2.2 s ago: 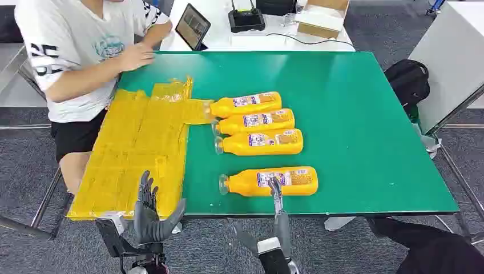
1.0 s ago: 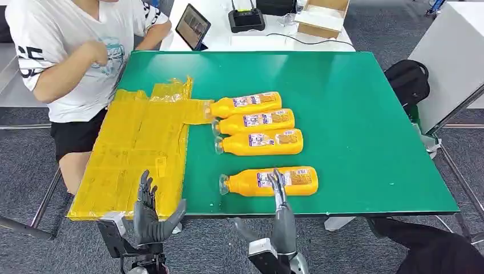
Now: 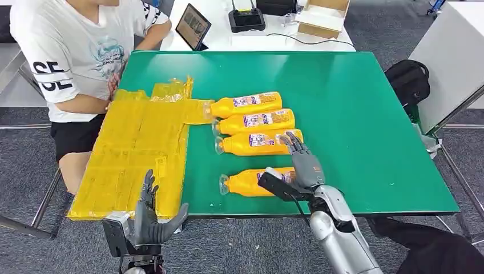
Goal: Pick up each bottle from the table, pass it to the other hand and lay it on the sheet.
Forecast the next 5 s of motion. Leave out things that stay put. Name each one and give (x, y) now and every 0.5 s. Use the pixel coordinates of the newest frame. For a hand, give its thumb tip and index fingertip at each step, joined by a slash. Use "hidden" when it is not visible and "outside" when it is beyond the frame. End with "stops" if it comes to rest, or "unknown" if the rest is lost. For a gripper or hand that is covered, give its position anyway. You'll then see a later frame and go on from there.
orange detergent bottle: (271, 182) (271, 182) (270, 180) (271, 180) (271, 176) (269, 173) (268, 171) (258, 161) (258, 136) (276, 125) (250, 148)
left robot hand: (187, 204)/(150, 170) (187, 203)/(150, 170) (188, 202)/(152, 169) (188, 202)/(152, 170) (187, 202)/(152, 170) (187, 201)/(152, 170) (188, 200)/(154, 170) (189, 200)/(156, 169) (193, 198)/(160, 166) (200, 194)/(172, 158) (209, 192)/(182, 149)
right robot hand: (268, 179)/(281, 137) (271, 182)/(278, 145) (271, 188)/(274, 153) (273, 190)/(276, 156) (274, 189)/(281, 156) (275, 188)/(282, 157) (278, 186)/(282, 159) (271, 182)/(276, 151) (264, 169)/(284, 132) (273, 161)/(303, 125) (246, 182)/(273, 151)
person's hand: (114, 80)/(115, 91) (113, 79)/(115, 89) (113, 78)/(115, 89) (113, 78)/(115, 89) (113, 78)/(115, 89) (113, 78)/(115, 90) (113, 79)/(116, 90) (113, 79)/(115, 90) (111, 75)/(113, 85) (149, 66)/(157, 74) (214, 127)/(219, 141)

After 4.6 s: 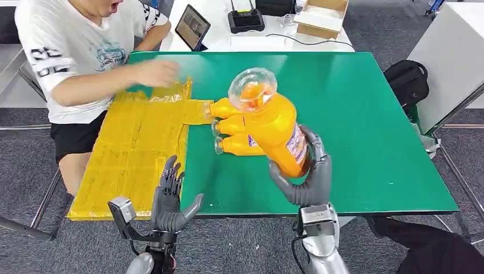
orange detergent bottle: (274, 127) (244, 153) (237, 155) (230, 155) (203, 169) (182, 180) (182, 180) (183, 180) (181, 175) (168, 163) (155, 144)
orange detergent bottle: (261, 142) (265, 151) (269, 162) (271, 170) stops
left robot hand: (202, 194)/(175, 156) (211, 191)/(184, 148) (212, 192)/(186, 147) (215, 193)/(190, 146) (209, 189)/(185, 147) (204, 185)/(182, 148) (203, 184)/(186, 153) (203, 184)/(186, 158) (203, 179)/(181, 155) (191, 166)/(162, 147) (174, 154)/(146, 129)
right robot hand: (271, 163)/(301, 126) (240, 187)/(265, 157) (235, 190)/(259, 159) (229, 191)/(253, 160) (211, 203)/(227, 169) (196, 212)/(206, 175) (196, 212)/(206, 175) (196, 212)/(206, 175) (200, 210)/(216, 162) (218, 204)/(223, 151) (238, 195)/(234, 140)
person's hand: (170, 64)/(179, 71) (225, 142)/(228, 158) (220, 150)/(224, 166) (209, 132)/(212, 149) (159, 77)/(165, 89) (120, 37)/(128, 43) (123, 51)/(131, 52) (121, 58)/(127, 59) (116, 80)/(119, 84) (114, 89)/(116, 94) (114, 89)/(116, 94)

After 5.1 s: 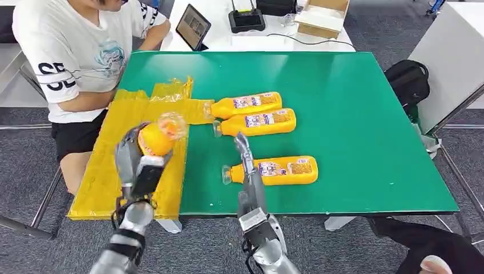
orange detergent bottle: (154, 139) (130, 137) (132, 144) (134, 151) (136, 156) (135, 125) (142, 95) (144, 90) stops
left robot hand: (170, 151)/(144, 124) (144, 152)/(142, 119) (148, 156)/(145, 125) (152, 160)/(148, 130) (165, 156)/(157, 126) (148, 121)/(123, 108) (148, 123)/(112, 104) (156, 141)/(117, 118) (165, 161)/(125, 135) (167, 164)/(128, 138) (169, 167)/(131, 141)
right robot hand: (241, 194)/(237, 137) (227, 200)/(216, 130) (222, 202)/(212, 137) (217, 204)/(209, 143) (226, 193)/(219, 139) (221, 193)/(222, 140) (210, 199)/(228, 145) (228, 190)/(244, 141) (253, 177)/(263, 135) (261, 187)/(263, 146) (271, 187)/(271, 145)
person's hand: (114, 89)/(116, 94) (113, 89)/(116, 95) (114, 80)/(118, 85) (115, 72)/(119, 76) (102, 115)/(90, 129) (102, 110)/(95, 125) (114, 86)/(110, 101) (99, 123)/(92, 137) (76, 175)/(65, 188) stops

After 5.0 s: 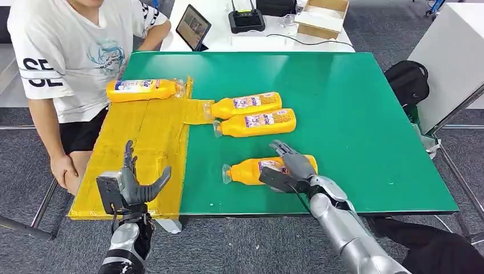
orange detergent bottle: (271, 171) (271, 168) (270, 165) (269, 162) (252, 152) (253, 125) (261, 117) (244, 132) (217, 150) (194, 159) (189, 164)
left robot hand: (169, 167)/(131, 141) (172, 168)/(136, 141) (176, 168)/(141, 141) (179, 169)/(145, 141) (179, 167)/(144, 140) (181, 164)/(145, 137) (187, 163)/(156, 133) (203, 166)/(174, 133) (217, 171)/(188, 134) (216, 173)/(190, 132) (215, 175)/(192, 136)
right robot hand: (271, 187)/(271, 145) (274, 183)/(273, 146) (278, 180)/(275, 148) (281, 177)/(277, 150) (266, 172)/(268, 142) (264, 154)/(277, 120) (270, 148)/(289, 114) (253, 162)/(271, 128) (227, 180)/(240, 145) (210, 192)/(217, 152) (203, 196)/(209, 157)
person's hand: (76, 175)/(65, 188) (77, 175)/(65, 188) (77, 176)/(66, 189) (77, 176)/(66, 189) (77, 175)/(65, 188) (76, 175)/(65, 188) (76, 175)/(65, 188) (76, 175)/(65, 188) (76, 175)/(65, 188) (76, 175)/(65, 188) (87, 150)/(80, 163)

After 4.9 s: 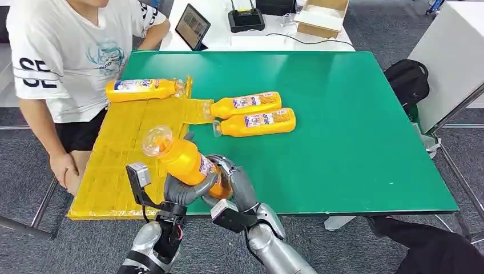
orange detergent bottle: (189, 163) (188, 165) (188, 160) (152, 135) (145, 142) (138, 150) (131, 157) (134, 158) (135, 158) (136, 157) (134, 142)
orange detergent bottle: (256, 123) (256, 123) (261, 124) (278, 167) (277, 169) (275, 171) stops
left robot hand: (216, 176)/(191, 134) (211, 171)/(196, 145) (214, 168)/(191, 142) (175, 141)/(139, 125) (165, 150)/(140, 130) (155, 159)/(140, 135) (145, 168)/(141, 141) (162, 167)/(152, 131) (143, 139)/(120, 122) (129, 135)/(86, 121) (138, 149)/(89, 128)
right robot hand: (203, 196)/(209, 157) (202, 195)/(207, 157) (194, 205)/(206, 149) (219, 185)/(227, 129) (233, 179)/(242, 121) (247, 173)/(256, 114) (262, 167)/(271, 106) (261, 167)/(264, 108) (239, 167)/(250, 115) (234, 173)/(245, 126) (250, 179)/(257, 137)
person's hand: (77, 173)/(66, 188) (129, 58)/(136, 62) (236, 117)/(244, 134) (241, 160)/(243, 176) (196, 122)/(199, 135) (151, 84)/(155, 95) (107, 46)/(110, 55) (99, 49)/(107, 56) (74, 76)/(83, 85) (81, 121)/(77, 136) (97, 126)/(88, 143)

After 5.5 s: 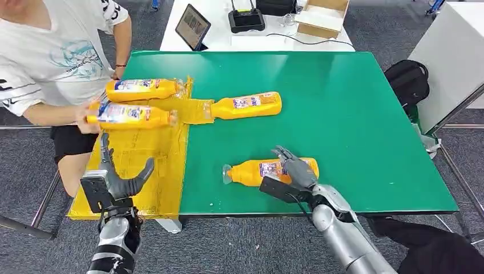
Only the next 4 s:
orange detergent bottle: (130, 117) (136, 110) (141, 104) stops
orange detergent bottle: (273, 173) (271, 167) (269, 162) (268, 163) (267, 120) (271, 124) (232, 143) (203, 155) (192, 161)
left robot hand: (152, 159)/(105, 134) (159, 161)/(116, 135) (165, 162)/(125, 135) (169, 161)/(130, 135) (182, 165)/(147, 136) (197, 166)/(171, 131) (213, 171)/(185, 137) (219, 173)/(193, 134) (217, 172)/(193, 131)
right robot hand: (268, 182)/(272, 150) (274, 180)/(273, 148) (278, 179)/(273, 147) (278, 177)/(272, 150) (272, 148)/(290, 117) (274, 152)/(294, 120) (242, 170)/(255, 135) (217, 186)/(225, 147) (206, 194)/(212, 155)
person's hand: (101, 102)/(98, 119) (95, 132)/(91, 150) (91, 156)/(87, 173) (94, 152)/(91, 165) stops

